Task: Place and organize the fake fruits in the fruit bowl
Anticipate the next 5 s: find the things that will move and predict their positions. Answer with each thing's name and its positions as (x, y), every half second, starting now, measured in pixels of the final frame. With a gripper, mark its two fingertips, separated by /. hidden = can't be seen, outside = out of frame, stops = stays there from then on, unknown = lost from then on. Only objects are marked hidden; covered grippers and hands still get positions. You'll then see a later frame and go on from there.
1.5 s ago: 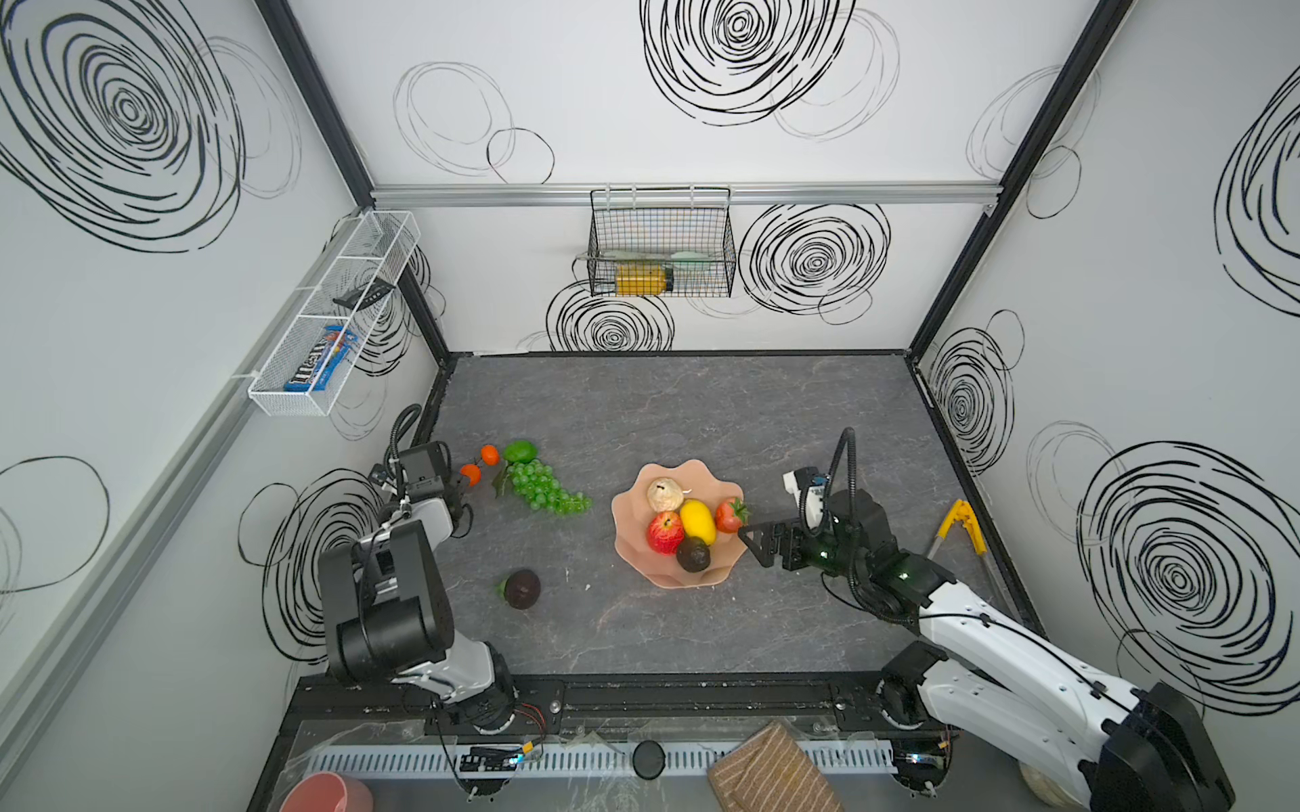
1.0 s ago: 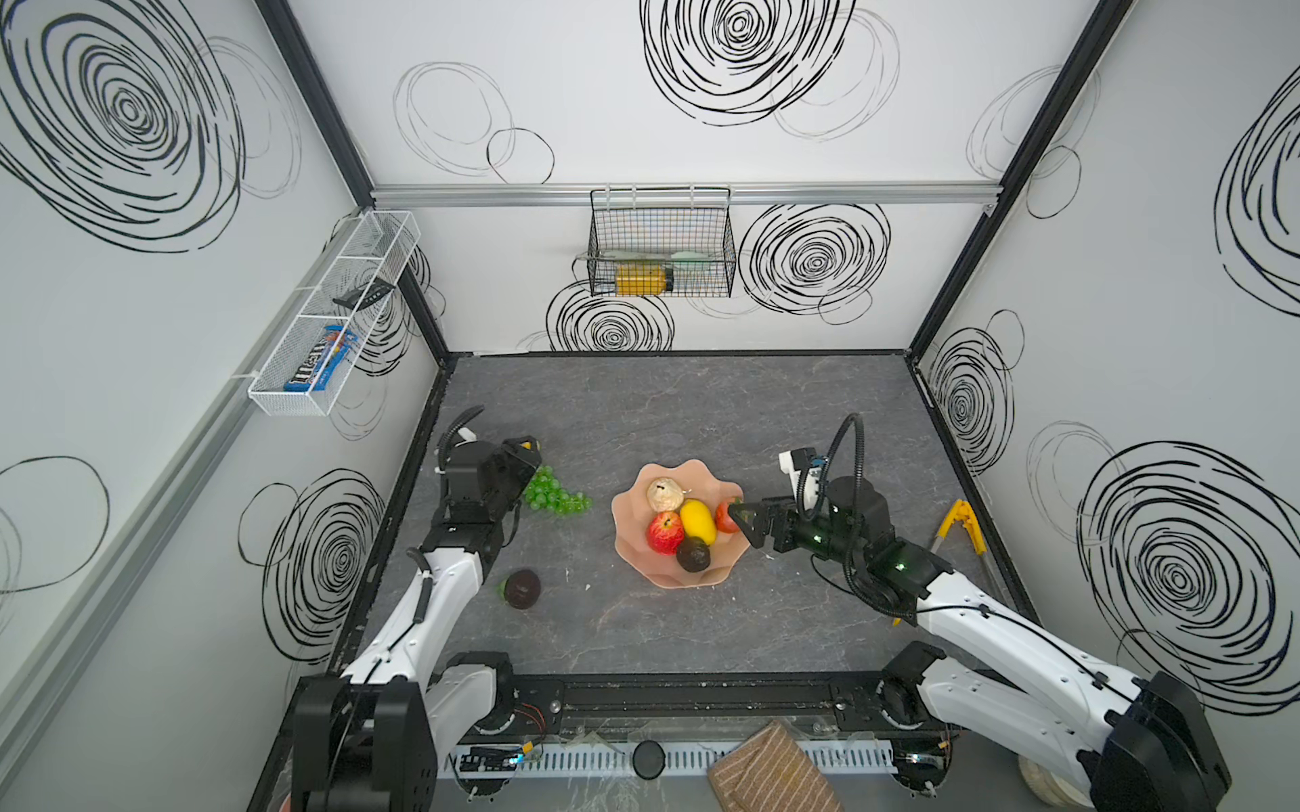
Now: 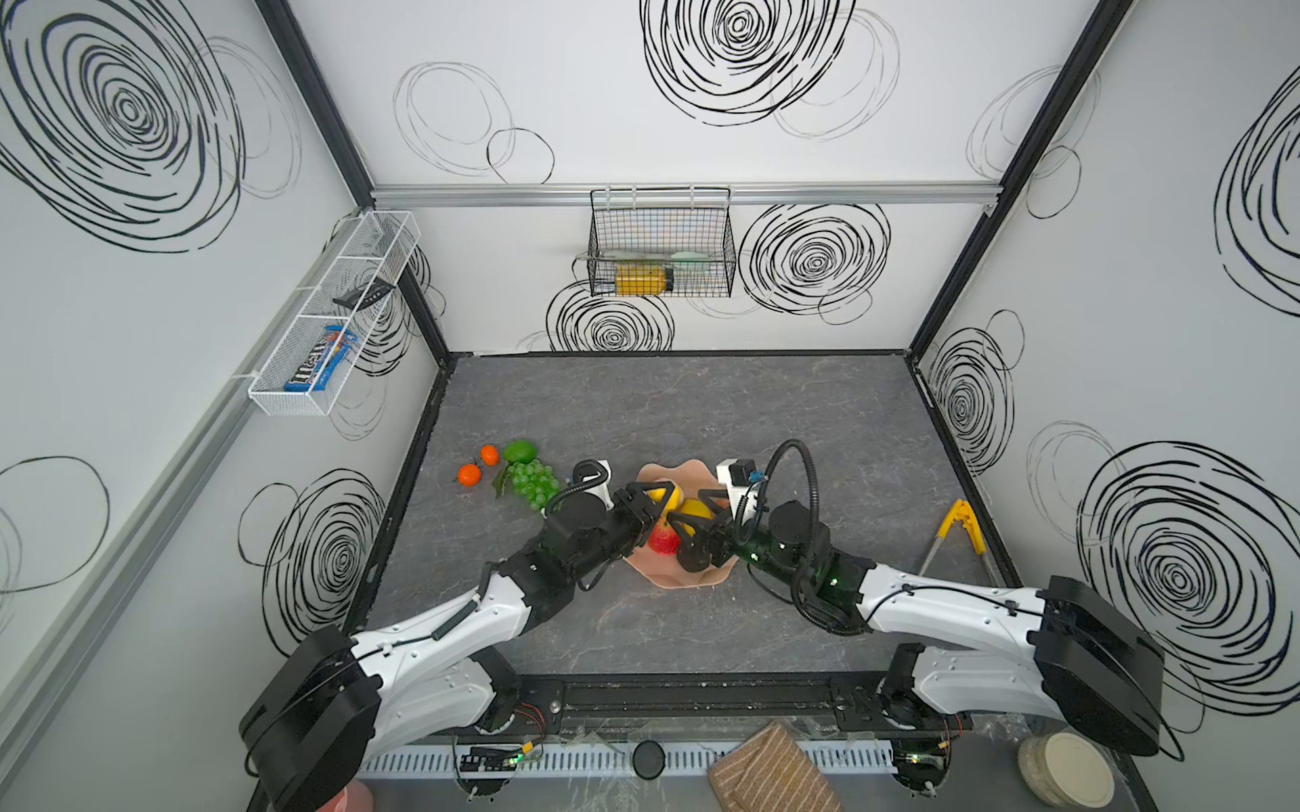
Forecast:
small yellow fruit: (666, 497) (675, 499) (685, 501) (688, 505) (692, 521) (689, 527) (684, 524) (683, 523) (688, 518) (700, 501) (696, 501)
robot's left gripper: (663, 503)/(672, 486) (679, 506)/(687, 489) (687, 509)/(694, 492) (682, 510)/(693, 485) (604, 479)/(631, 458) (588, 504)/(624, 493) (585, 505)/(623, 496) (582, 506)/(620, 497) (584, 506)/(621, 497) (635, 506)/(673, 519) (662, 503)/(700, 533)
robot's right gripper: (668, 516)/(698, 495) (668, 516)/(701, 495) (668, 512)/(701, 491) (673, 511)/(700, 494) (694, 499)/(720, 486) (688, 537)/(714, 515) (671, 533)/(698, 514) (676, 531)/(700, 517) (679, 528)/(699, 517) (691, 495)/(708, 492) (686, 493)/(699, 494)

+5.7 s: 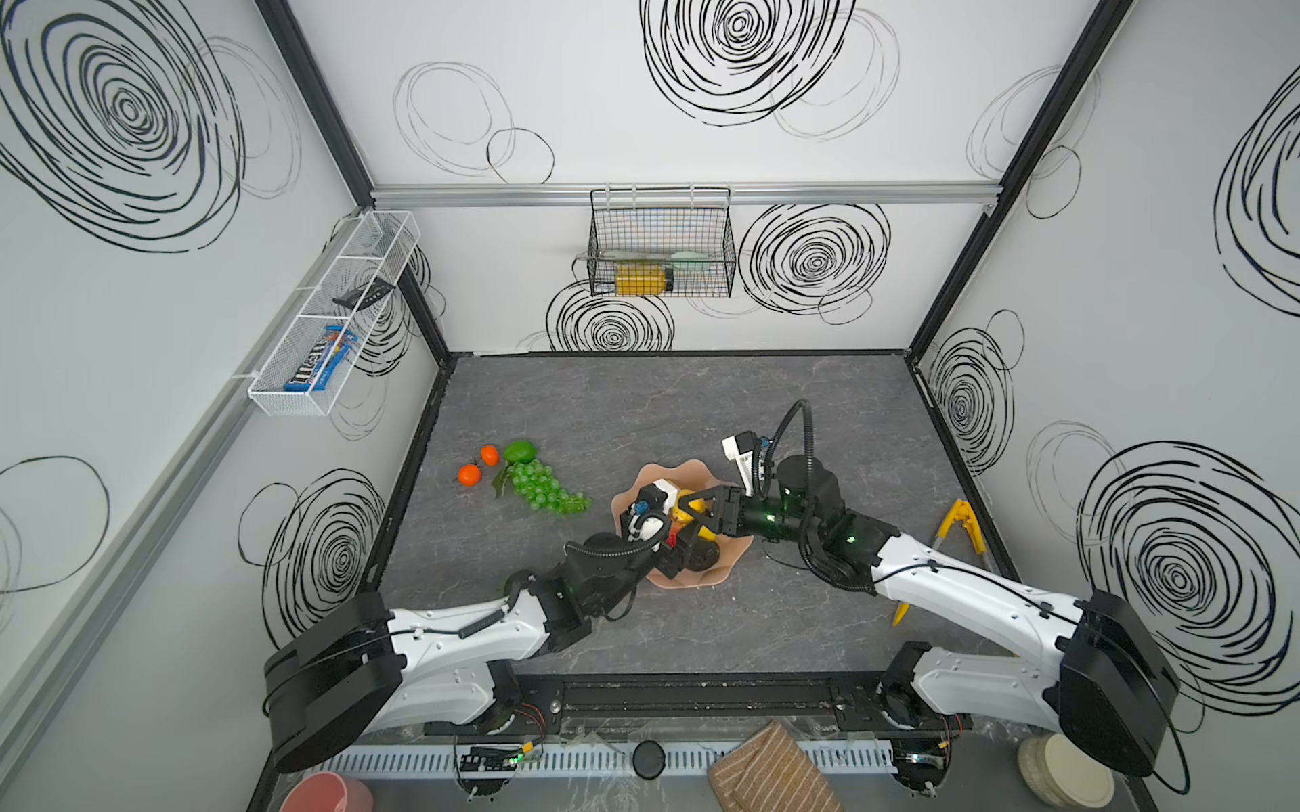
small yellow fruit: (689, 505) (684, 504) (659, 500) (638, 505) hidden hidden hidden (638, 514) stops
robot's left gripper: (676, 494)/(705, 514) (676, 494)/(701, 512) (633, 485)/(659, 495) (623, 503)/(648, 510) (624, 502)/(651, 507) (622, 504)/(652, 509) (617, 493)/(649, 496) (558, 519)/(589, 509) (527, 572)/(568, 545) (507, 598)/(551, 561) (511, 595)/(550, 558)
robot's right gripper: (679, 504)/(691, 504) (680, 499)/(701, 499) (714, 484)/(743, 483) (719, 494)/(749, 494) (719, 499)/(750, 499) (719, 499)/(750, 499) (720, 498)/(751, 498) (725, 501)/(755, 501) (735, 509)/(765, 509) stops

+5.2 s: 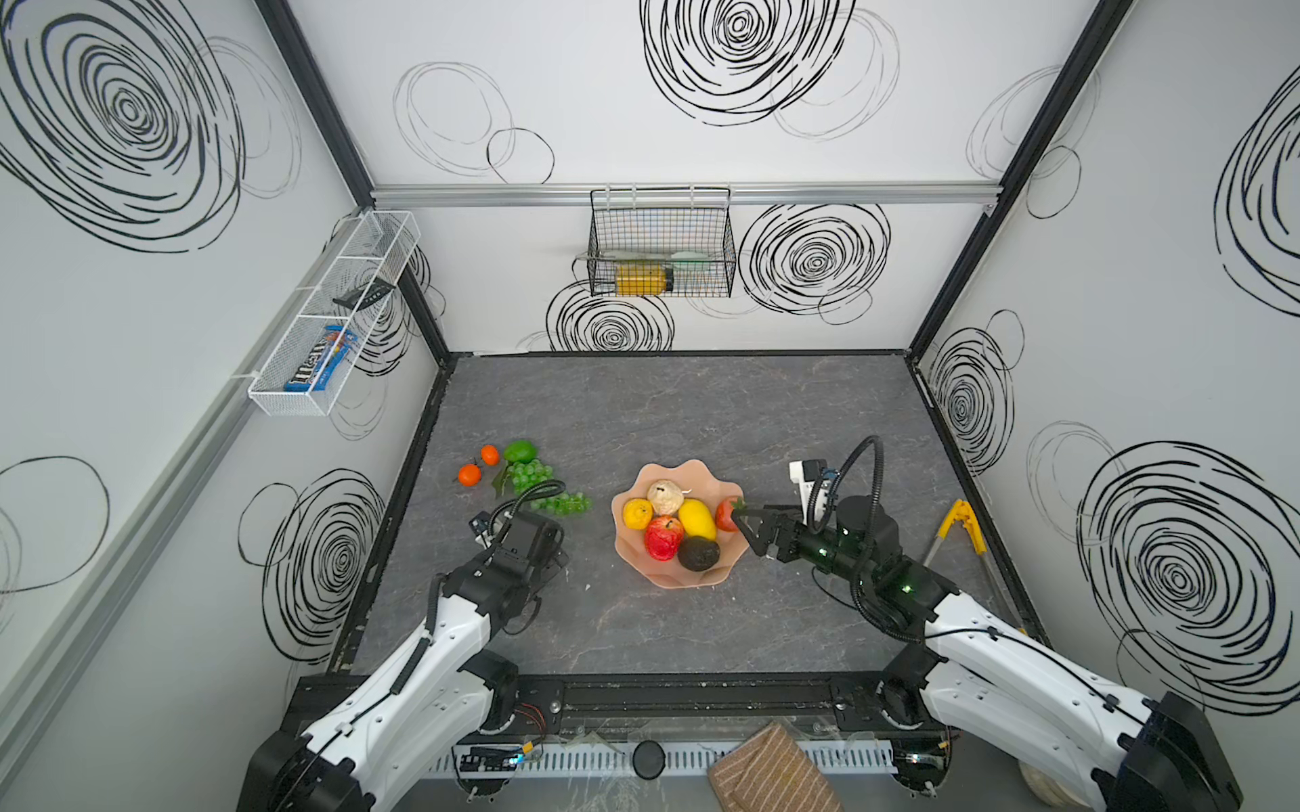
dark purple mangosteen: hidden hidden hidden hidden hidden hidden (571, 534) (662, 503) (695, 526) stops
robot's left gripper: (511, 583)/(550, 550) (511, 558)/(556, 529) (517, 572)/(559, 544) (522, 573)/(558, 550) (527, 552)/(572, 531) (534, 557)/(565, 543) (554, 526)/(583, 516) (655, 489)/(682, 504) (691, 510)/(714, 537) stops
robot's right gripper: (731, 515)/(762, 511) (732, 515)/(762, 511) (732, 515)/(763, 511) (732, 516)/(763, 512) (731, 517)/(763, 512) (731, 517)/(763, 513) (733, 512)/(766, 509) (729, 493)/(760, 489) (724, 502)/(741, 495) (711, 508)/(719, 504) (710, 508)/(713, 506)

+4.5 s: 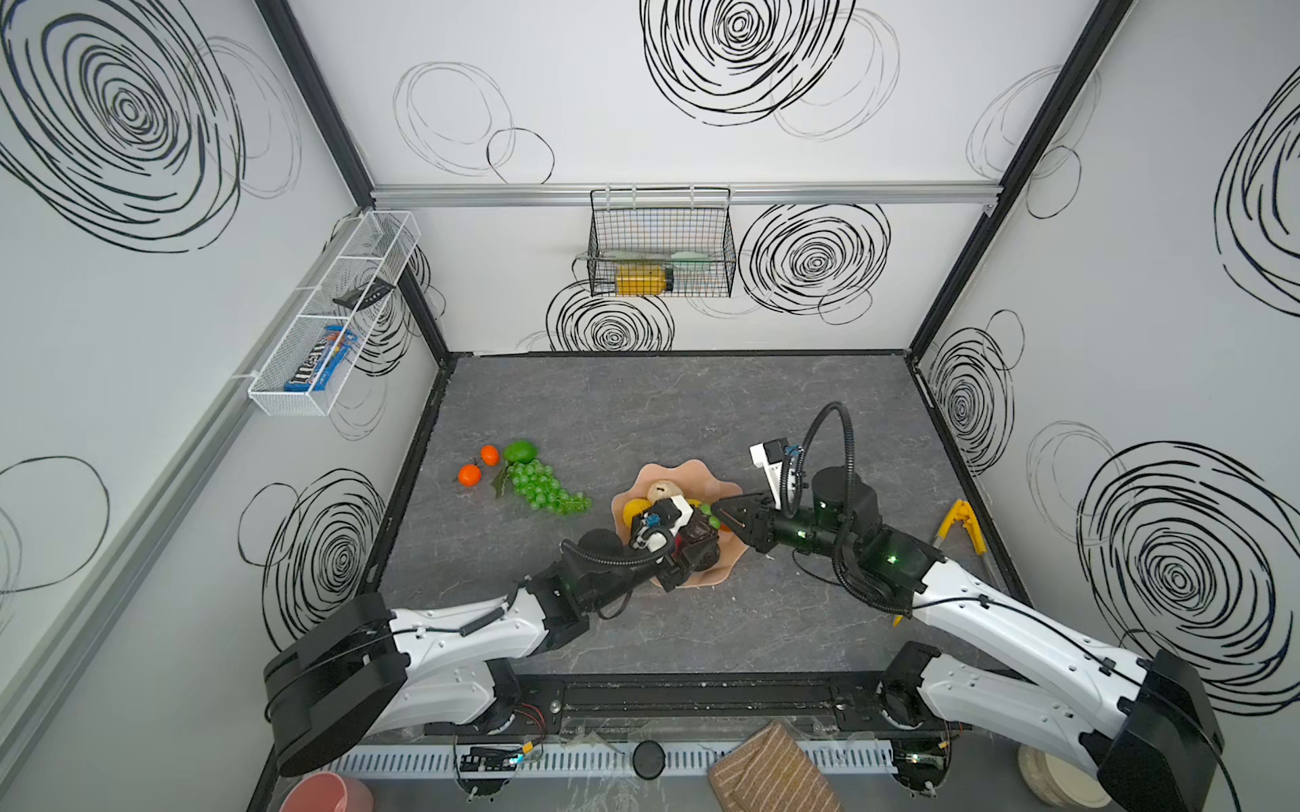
dark purple mangosteen: (699, 530) (699, 530) (699, 494) (702, 476) (695, 475) (695, 479) stops
robot's left gripper: (696, 510)/(718, 538) (695, 513)/(717, 542) (655, 501)/(695, 543) (576, 490)/(628, 508) (569, 492)/(623, 506) (568, 492)/(622, 506) (564, 493)/(618, 505) (565, 495)/(619, 506) (575, 480)/(625, 484) (505, 466)/(549, 444) (448, 489)/(480, 460)
robot's right gripper: (711, 508)/(719, 504) (710, 508)/(713, 506) (710, 475)/(713, 474) (712, 450)/(715, 449) (699, 451)/(702, 449) (696, 459)/(699, 458) (690, 465)/(702, 459) (690, 461)/(715, 451) (729, 460)/(759, 453) (746, 477)/(778, 472) (750, 500)/(780, 495)

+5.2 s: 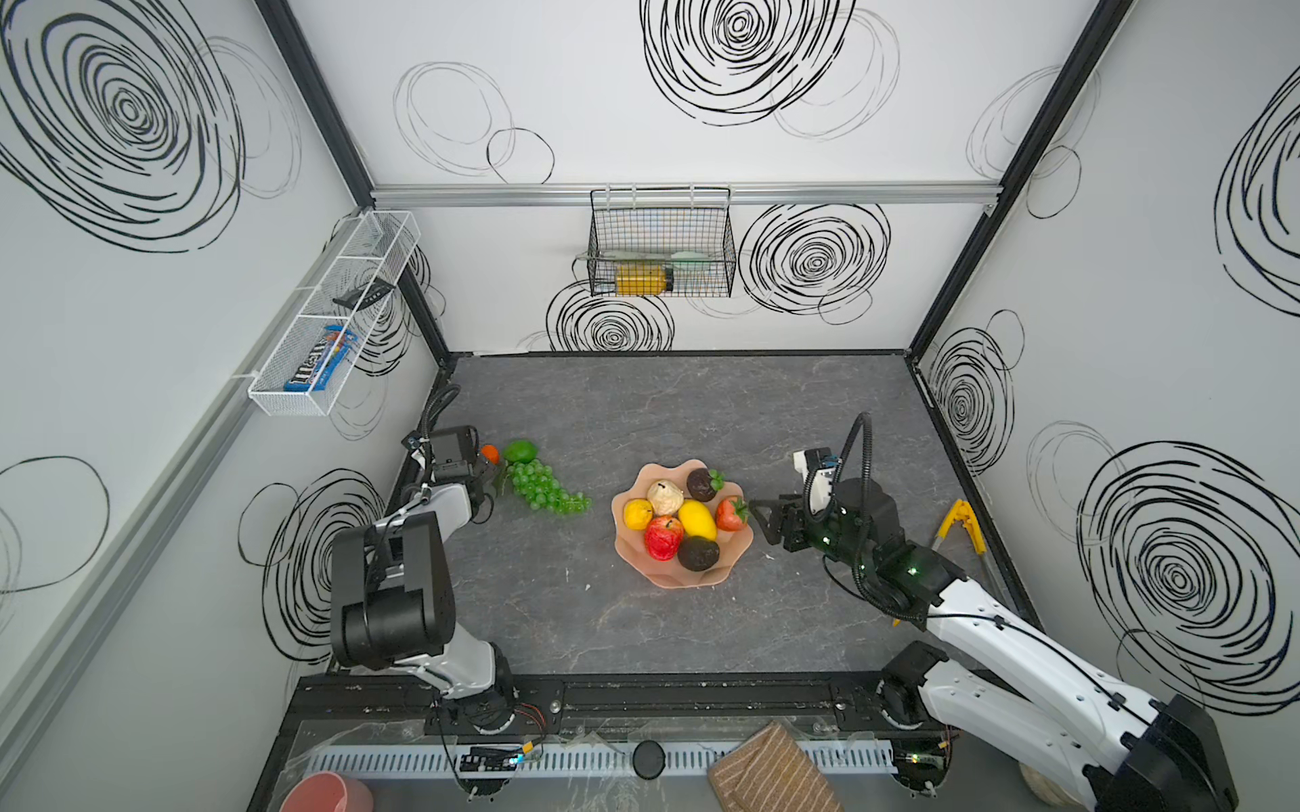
robot's left gripper: (443, 490)/(472, 462) (471, 482)/(495, 459) (489, 462)/(518, 440) (503, 452)/(536, 436) (507, 455)/(542, 442) (514, 452)/(543, 442) (538, 419)/(569, 410) (627, 440)/(660, 442) (643, 459)/(675, 460) (646, 467)/(678, 468) (648, 471)/(682, 472)

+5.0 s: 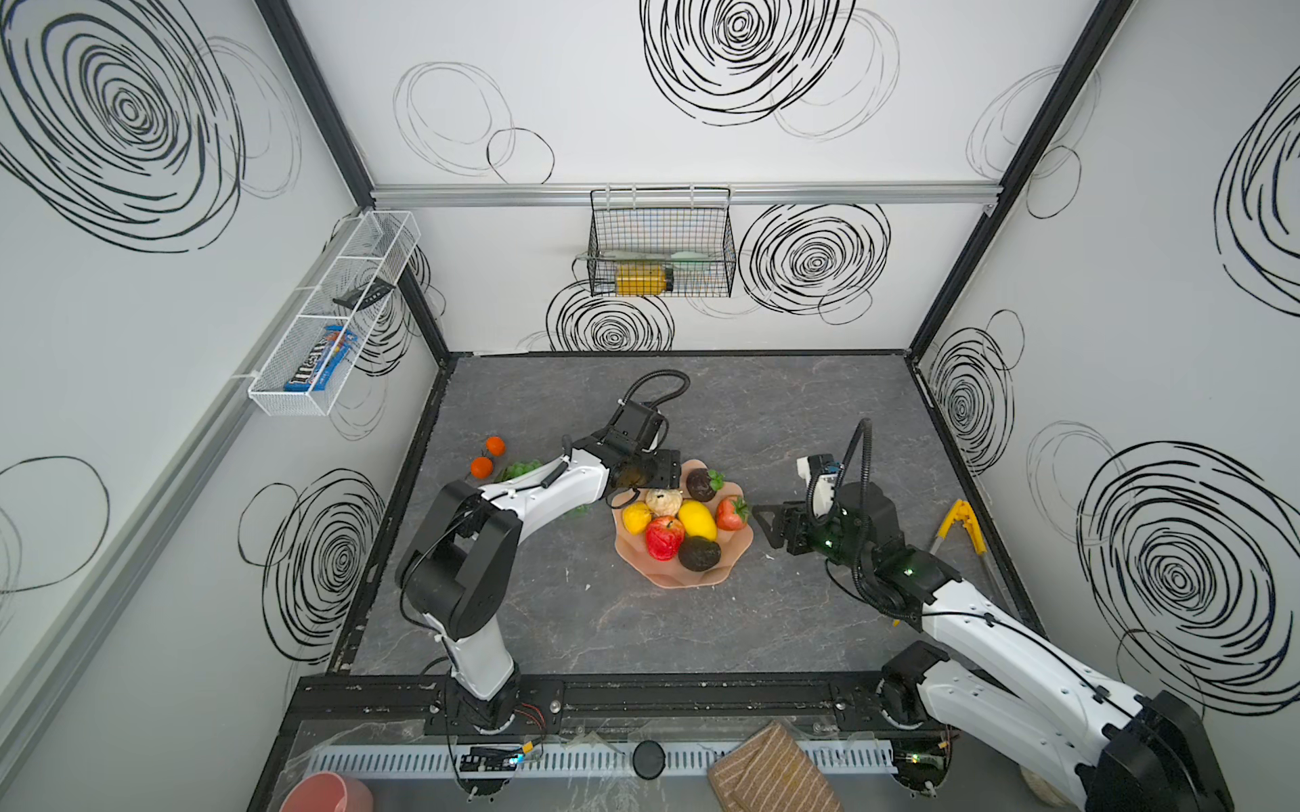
pair of small oranges: (487, 457) (487, 457) (487, 457) hidden (487, 457) (490, 456) (533, 448) (603, 436) (672, 424) (709, 477) (719, 510)
robot's left gripper: (648, 471)/(682, 472) (656, 471)/(690, 473) (638, 449)/(674, 450) (489, 441)/(526, 422) (467, 472)/(494, 452) (471, 477)/(493, 460) (477, 470)/(493, 458) (511, 418)/(530, 409) (653, 412)/(674, 419) (702, 461)/(718, 475) (712, 493)/(726, 511)
robot's right gripper: (753, 511)/(783, 506) (752, 510)/(782, 505) (752, 510)/(782, 505) (753, 508)/(783, 503) (754, 511)/(784, 506) (753, 512)/(783, 506) (753, 512)/(783, 507) (753, 513)/(784, 507) (762, 489)/(791, 487) (757, 492)/(774, 486) (739, 489)/(751, 481)

